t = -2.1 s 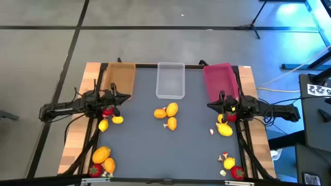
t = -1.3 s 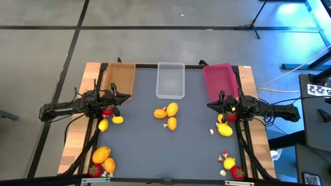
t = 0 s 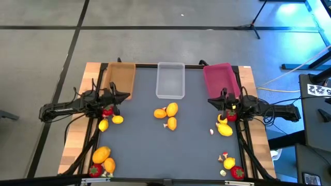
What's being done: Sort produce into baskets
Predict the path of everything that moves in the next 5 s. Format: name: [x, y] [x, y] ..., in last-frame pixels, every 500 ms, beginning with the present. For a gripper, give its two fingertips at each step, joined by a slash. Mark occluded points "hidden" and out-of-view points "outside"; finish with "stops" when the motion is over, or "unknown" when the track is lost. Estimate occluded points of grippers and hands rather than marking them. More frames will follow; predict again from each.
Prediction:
robot's left gripper: [130, 94]/[130, 95] [130, 94]/[130, 94] [128, 90]/[129, 90] [133, 91]/[133, 91] [137, 92]/[137, 92] stops
robot's right gripper: [208, 101]/[208, 100] [211, 94]/[211, 93] [206, 90]/[206, 90] [201, 89]/[202, 88] [213, 83]/[214, 83] [211, 92]/[212, 91] [205, 91]/[206, 91] [192, 96]/[192, 95] [179, 107]/[179, 102] [172, 112]/[173, 99] [174, 115]/[171, 103]

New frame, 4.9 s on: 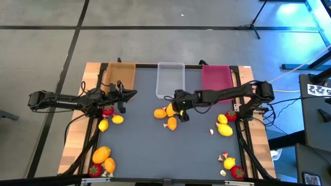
yellow-orange fruit: [172, 109] [171, 110] [171, 110] [178, 103] [192, 90] [206, 78] [211, 69] [209, 72] hidden hidden hidden
robot's right gripper: [174, 115]/[171, 102] [175, 116]/[171, 104] [173, 114]/[171, 107] [175, 112]/[174, 104] [193, 98]/[194, 89] [207, 82]/[211, 75] [210, 74]/[216, 69] [209, 76]/[215, 71] [207, 75]/[215, 69] [200, 78]/[208, 69] [187, 95]/[191, 85]

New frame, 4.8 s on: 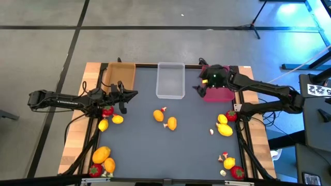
orange oval fruit: [172, 123] [172, 123] [172, 123] [172, 123] [171, 124] [171, 125] [178, 118] [189, 107] [205, 91] [211, 84] [210, 82]
robot's right gripper: [192, 87]/[198, 78] [182, 108]/[183, 96] [175, 122]/[174, 110] [173, 127]/[171, 115] [172, 130]/[170, 120] [172, 128]/[171, 121] [177, 123]/[177, 115] [189, 111]/[190, 103] [205, 93]/[209, 85] [211, 84]/[216, 79] [207, 87]/[213, 81]

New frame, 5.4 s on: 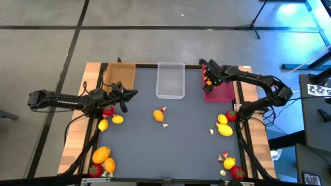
orange oval fruit: [158, 116] [158, 116] [158, 116] [158, 116] [158, 115] [158, 113] [159, 111] [172, 103] [190, 95] [209, 88] [212, 91]
robot's right gripper: [207, 87]/[214, 80] [195, 90]/[200, 83] [174, 108]/[176, 98] [161, 114]/[163, 105] [156, 115]/[160, 106] [158, 117]/[161, 109] [159, 115]/[161, 109] [169, 107]/[171, 100] [191, 98]/[195, 92] [208, 93]/[213, 89] [208, 95]/[214, 91]

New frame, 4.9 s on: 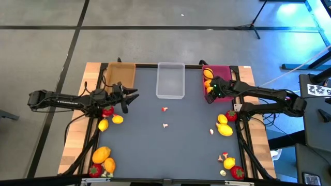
robot's right gripper: [209, 95]/[214, 91] [207, 95]/[215, 90] [192, 94]/[197, 87] [179, 105]/[181, 96] [172, 109]/[173, 102] [167, 111]/[167, 106] [166, 110]/[166, 105] [166, 110]/[165, 106] [166, 109]/[166, 106] [164, 110]/[164, 107] [165, 110]/[165, 108]

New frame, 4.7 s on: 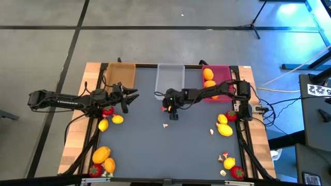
small red-capped mushroom: [164, 109] [164, 108] [169, 97] [173, 86] [178, 74] [180, 72] hidden [178, 81] stops
robot's right gripper: [165, 111]/[165, 108] [165, 109]/[165, 109] [165, 105]/[165, 105] [173, 90]/[173, 90] [180, 76]/[180, 76] [180, 74]/[181, 73] [172, 89]/[174, 85] [169, 111]/[168, 106] [168, 121]/[167, 115] [165, 127]/[164, 122] [166, 127]/[165, 125]

